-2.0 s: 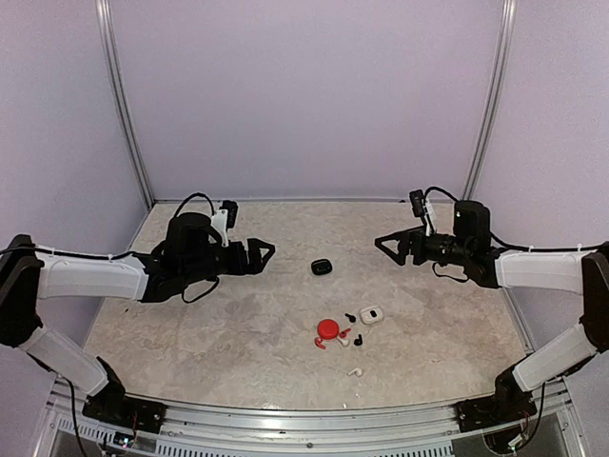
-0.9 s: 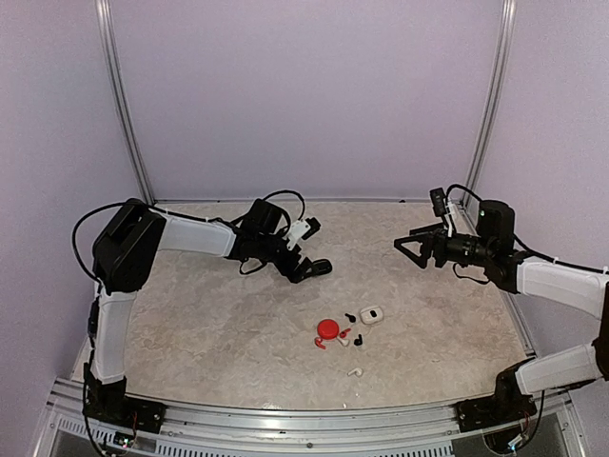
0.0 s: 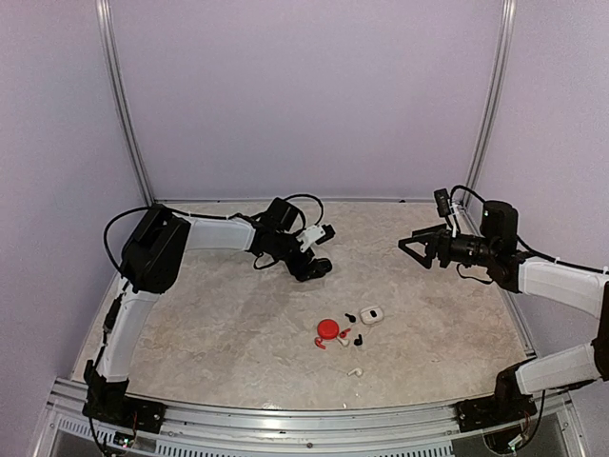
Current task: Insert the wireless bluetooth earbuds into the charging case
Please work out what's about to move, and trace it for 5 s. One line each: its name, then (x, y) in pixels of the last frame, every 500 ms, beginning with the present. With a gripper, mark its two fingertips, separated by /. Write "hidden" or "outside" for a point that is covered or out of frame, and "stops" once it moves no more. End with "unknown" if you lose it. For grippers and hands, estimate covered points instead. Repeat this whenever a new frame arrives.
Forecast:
black charging case: (322, 267) (322, 265) (314, 282) hidden hidden hidden hidden hidden hidden hidden (362, 264)
robot's left gripper: (313, 257)/(323, 276) (320, 259)/(327, 274) (313, 276)/(317, 291) (348, 267)/(349, 290) (359, 274)/(358, 299) (361, 277)/(359, 302) (359, 270)/(359, 294) (361, 260)/(363, 285) (360, 252)/(364, 276) (361, 248)/(366, 273) (359, 245)/(366, 276)
robot's right gripper: (401, 243)/(414, 235) (402, 243)/(415, 235) (403, 247)/(414, 243) (390, 272)/(394, 271) (373, 280)/(375, 279) (361, 288)/(363, 286) (361, 287)/(363, 286) (360, 276)/(362, 276) (361, 272)/(361, 272) (360, 267)/(360, 267) (359, 267)/(359, 267)

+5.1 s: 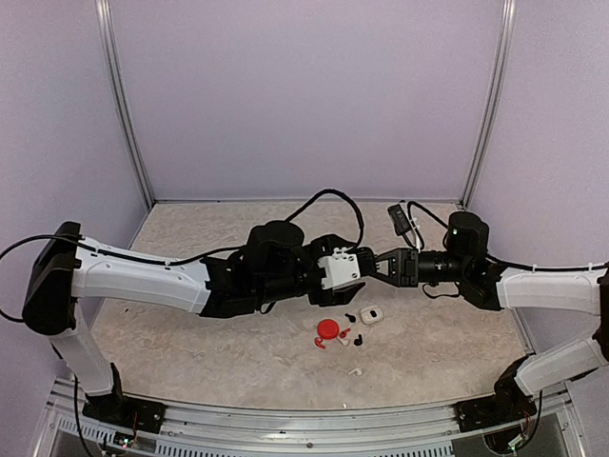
black charging case: (362, 264) (365, 260) (366, 267) (367, 272) (369, 270) (371, 269) (373, 268) (374, 269) (383, 265) (405, 252) (415, 249)
robot's left gripper: (354, 246)/(362, 284) (321, 234)/(335, 275) (337, 244)/(349, 277) (346, 244)/(360, 272) (334, 230)/(350, 255) (326, 239)/(338, 270) (347, 236)/(358, 266) (348, 233)/(361, 262) (319, 235)/(331, 265) (330, 283)/(341, 311) (351, 316)/(357, 341)
robot's right gripper: (360, 268)/(360, 267) (369, 271)/(369, 267) (370, 278)/(370, 272) (369, 283)/(368, 276) (370, 287)/(369, 280) (375, 284)/(373, 275) (376, 284)/(374, 275) (376, 285)/(374, 276) (382, 280)/(382, 272) (407, 264)/(409, 259) (414, 261)/(416, 257)

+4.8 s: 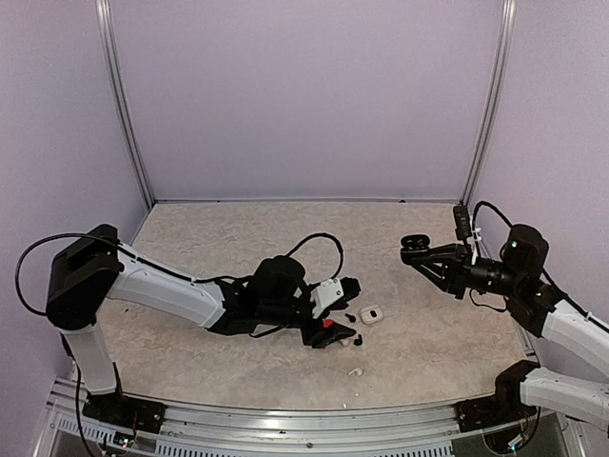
black earbud: (359, 340) (359, 340) (359, 340) (359, 340) (358, 340) (357, 340) hidden hidden hidden (251, 305) (251, 305)
robot's left gripper: (346, 307)/(354, 333) (359, 322)/(363, 345) (357, 333)/(359, 350) (359, 334)/(361, 345) (358, 333)/(359, 344) (356, 335)/(357, 342) (343, 320)/(344, 327) (281, 294)/(286, 296) (252, 311)/(259, 309) (241, 287)/(266, 280) (236, 285)/(260, 283)

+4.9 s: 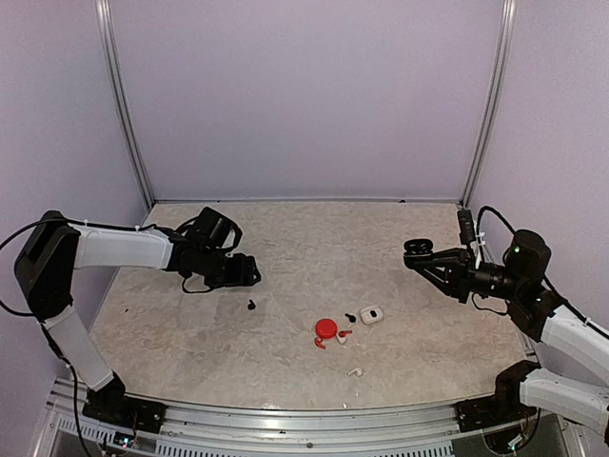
robot's left gripper: (234, 280)/(259, 278) (257, 298)/(278, 299) (272, 311)/(291, 315) (250, 284)/(272, 286) (260, 301)/(280, 306) (256, 318)/(277, 325) (254, 312)/(275, 319) (267, 297)/(288, 304) (254, 310)/(275, 318) (238, 318)/(258, 327) (237, 284)/(253, 291)

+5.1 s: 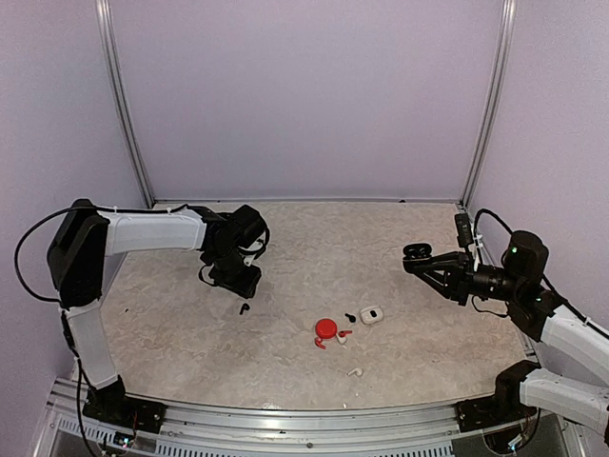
black charging case: (417, 257) (418, 257) (419, 257) (418, 257) (418, 257) (418, 257) (418, 257) (418, 257) (418, 258) (408, 259) (395, 262)
black earbud: (245, 308) (243, 308) (248, 325) (250, 339) (251, 351) (251, 351) (251, 351) (250, 350) hidden hidden hidden
robot's left gripper: (237, 289)/(253, 296) (238, 302)/(251, 309) (251, 323)/(257, 327) (251, 347)/(261, 355) (251, 347)/(261, 355) (252, 346)/(260, 354) (252, 343)/(260, 351) (254, 345)/(260, 350) (269, 307)/(274, 311) (297, 233)/(303, 237) (330, 219)/(335, 227)
robot's right gripper: (417, 269)/(418, 265) (417, 270)/(418, 265) (418, 269)/(419, 264) (417, 270)/(418, 265) (417, 270)/(418, 265) (417, 270)/(418, 265) (417, 270)/(418, 265) (417, 270)/(418, 265) (417, 270)/(418, 265) (407, 275)/(407, 266) (393, 279)/(393, 268)

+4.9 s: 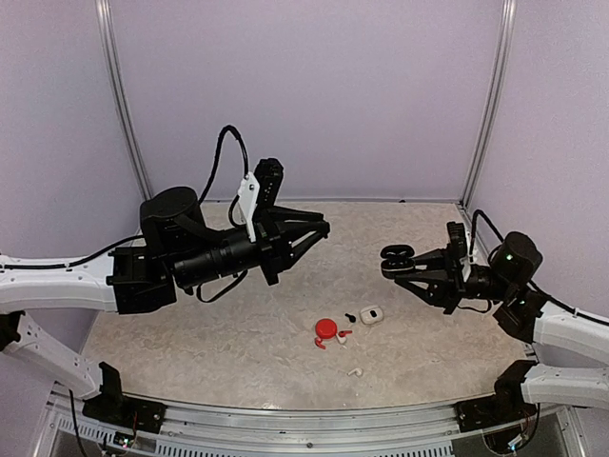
black charging case: (398, 261) (387, 264) (384, 267) (383, 265) (383, 263) (383, 262) (383, 260) (383, 259) (383, 256) (385, 252) (386, 249)
robot's left gripper: (322, 219)/(327, 226) (357, 245)/(360, 253) (367, 253)/(370, 262) (371, 250)/(374, 259) (369, 248)/(372, 257) (368, 248)/(372, 257) (368, 247)/(373, 256) (369, 247)/(373, 255) (370, 246)/(376, 255) (368, 248)/(377, 263) (360, 262)/(373, 286)
robot's right gripper: (397, 278)/(396, 268) (385, 282)/(385, 270) (381, 285)/(381, 273) (380, 283)/(380, 270) (380, 281)/(380, 268) (381, 279)/(380, 267) (380, 277)/(380, 266) (380, 275)/(380, 264) (380, 273)/(380, 263) (380, 271)/(381, 261) (384, 265)/(384, 254)

